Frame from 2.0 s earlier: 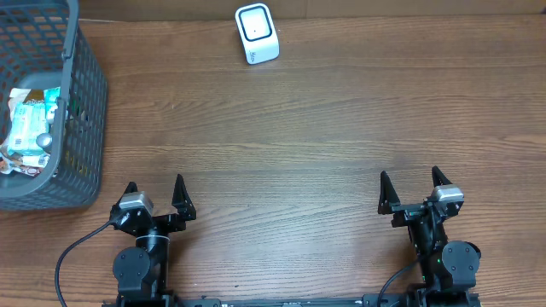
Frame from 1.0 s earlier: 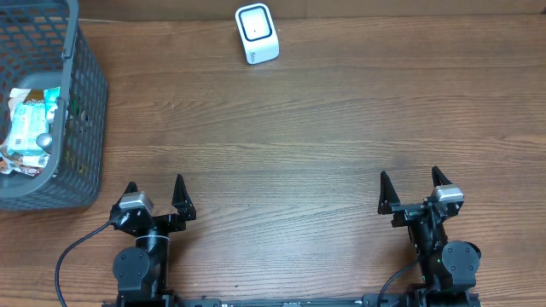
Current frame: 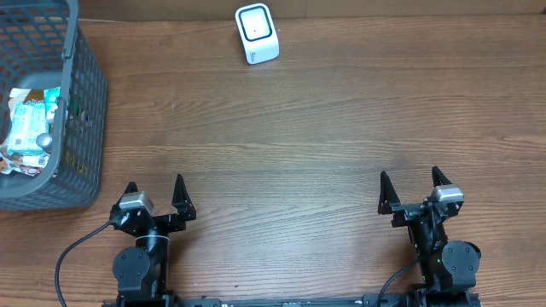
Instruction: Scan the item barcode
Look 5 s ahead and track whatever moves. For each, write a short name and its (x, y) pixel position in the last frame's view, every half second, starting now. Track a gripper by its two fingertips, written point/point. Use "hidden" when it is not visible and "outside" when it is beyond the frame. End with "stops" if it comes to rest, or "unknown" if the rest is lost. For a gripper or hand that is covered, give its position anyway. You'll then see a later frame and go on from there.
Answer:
robot's left gripper: (136, 183)/(179, 176) (136, 183)/(179, 176) (136, 183)/(179, 176) (136, 183)/(179, 176) (133, 174)/(178, 170) (92, 167)/(156, 174) (42, 101)/(122, 100) (38, 66)/(108, 55) outside/(22, 85) outside/(34, 116) (26, 151)/(58, 126)

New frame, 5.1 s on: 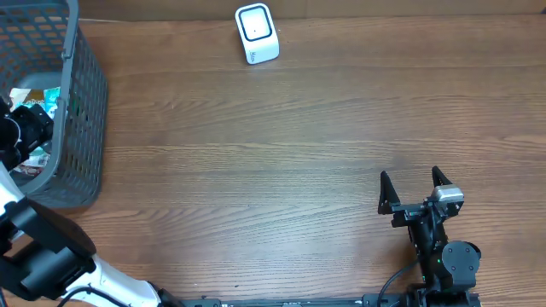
yellow bottle with silver cap: (58, 151) (58, 151) (51, 145) (20, 108) (23, 49) (132, 32) (237, 66) (302, 112) (318, 124) (334, 137) (347, 147)
robot's left gripper: (31, 152)/(60, 128) (47, 158)/(69, 139) (50, 152)/(63, 141) outside outside (109, 32)/(128, 28) (222, 59)/(241, 58) (301, 100)/(317, 101) (337, 130)/(352, 131) (341, 135)/(355, 135) (345, 139)/(361, 139)

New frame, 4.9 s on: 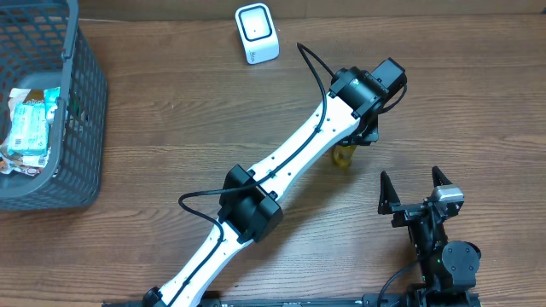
robot's left gripper: (345, 139)/(360, 139) (337, 140)/(370, 140) (334, 121)/(377, 123) outside outside/(18, 25) (11, 98)/(54, 74) (24, 104)/(65, 83) (39, 113)/(78, 94) (44, 107)/(82, 90) (55, 116)/(89, 100) (59, 117)/(90, 104)

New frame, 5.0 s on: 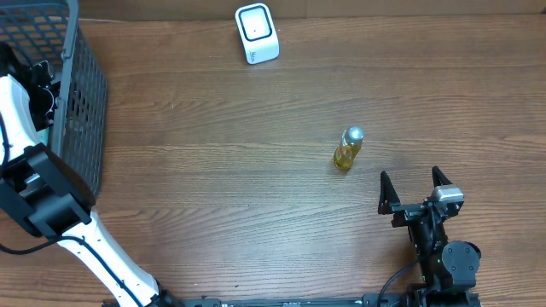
white jar with green lid: (75, 108) (75, 108) (34, 61) hidden (160, 54) (263, 107) (300, 133) (300, 132) (300, 135) (296, 129) (295, 132)
small teal tissue pack: hidden hidden hidden (38, 76) (191, 214) (224, 249) stops
robot's left gripper: (59, 117)/(90, 104) (62, 116)/(86, 106) (18, 75)/(45, 62) outside (152, 65)/(187, 64) (261, 98)/(290, 105) (293, 122)/(320, 127) (293, 124)/(320, 129) (293, 126)/(320, 132) (290, 120)/(317, 124) (289, 125)/(316, 131)

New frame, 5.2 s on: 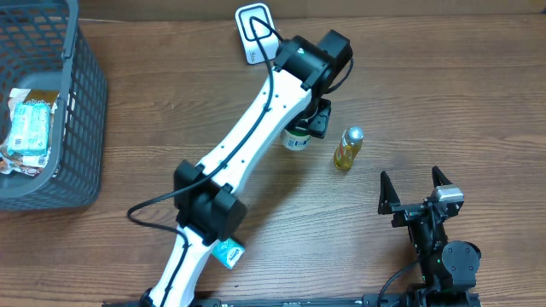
white jar with green lid: (296, 136) (301, 141) (299, 146) (292, 153) (306, 162) stops
robot's left gripper: (287, 126)/(315, 132) (292, 128)/(321, 137) (287, 137)/(317, 144) (281, 144)/(308, 147) (297, 157)/(323, 161) (287, 160)/(326, 166) (282, 139)/(325, 144) (273, 174)/(273, 174) (247, 218)/(247, 218) (226, 262)/(226, 262) (218, 246)/(221, 245)

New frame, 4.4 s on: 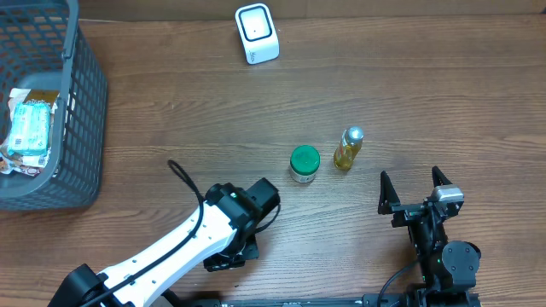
small teal tissue pack: hidden hidden (231, 233) (231, 233) (231, 233) (232, 232) (226, 208) (224, 199) stops
robot's left gripper: (230, 262)/(230, 262) (219, 253)/(222, 252) (202, 218)/(206, 216) (205, 230)/(231, 223) (214, 244)/(239, 239) (217, 240)/(237, 236) (211, 176)/(228, 172) (203, 183)/(223, 180) (215, 205)/(228, 203) (210, 206)/(224, 203) (209, 202)/(223, 200)

